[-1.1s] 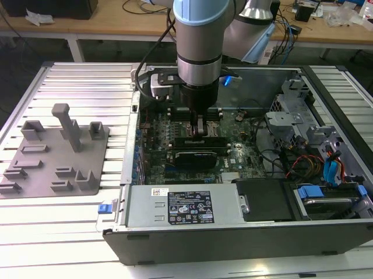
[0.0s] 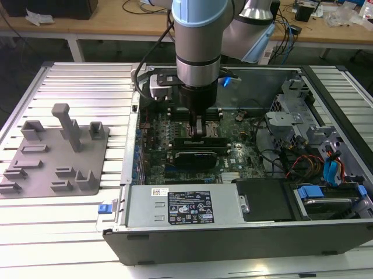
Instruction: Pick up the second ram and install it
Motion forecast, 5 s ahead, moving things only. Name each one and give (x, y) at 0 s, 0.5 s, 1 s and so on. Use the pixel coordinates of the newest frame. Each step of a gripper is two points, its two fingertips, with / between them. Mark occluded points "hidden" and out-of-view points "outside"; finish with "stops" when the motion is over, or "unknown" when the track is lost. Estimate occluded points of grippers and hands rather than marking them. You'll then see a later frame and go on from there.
gripper: (194, 146)/(194, 146) (194, 146)/(194, 146) (194, 146)/(194, 146) (194, 146)/(194, 146) (194, 146)/(194, 146) (194, 147)/(194, 147) (194, 148)/(194, 148) (193, 146)/(194, 149) (194, 140)/(194, 143) (199, 140)/(199, 142) (200, 140)/(201, 142)

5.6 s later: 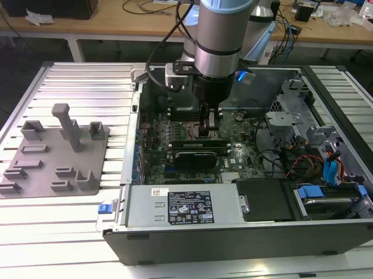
gripper: (201, 140)/(202, 142) (201, 141)/(201, 141) (201, 141)/(201, 141) (201, 140)/(201, 140) (203, 140)/(203, 140) (207, 140)/(207, 140) (213, 140)/(213, 140) (220, 140)/(220, 140) (223, 142)/(223, 142) (223, 145)/(223, 145) (222, 146)/(222, 146)

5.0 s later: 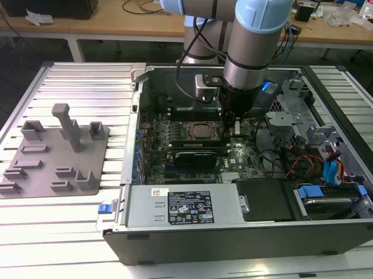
gripper: (222, 146)/(222, 146) (222, 146)/(222, 146) (222, 146)/(222, 146) (223, 142)/(223, 142) (220, 142)/(220, 142) (215, 142)/(215, 142) (209, 142)/(209, 142) (204, 142)/(204, 142) (201, 143)/(201, 143) (196, 143)/(196, 143) (190, 143)/(190, 143)

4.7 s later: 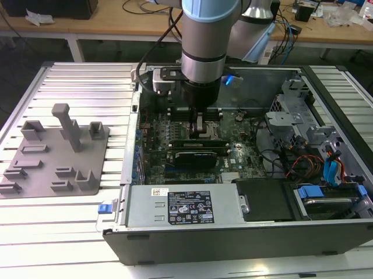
gripper: (193, 143)/(193, 143) (189, 144)/(189, 144) (188, 144)/(188, 144) (188, 146)/(188, 146) (188, 146)/(188, 146) (188, 144)/(188, 144) (189, 140)/(189, 140) (197, 140)/(197, 140) (201, 140)/(201, 140) stops

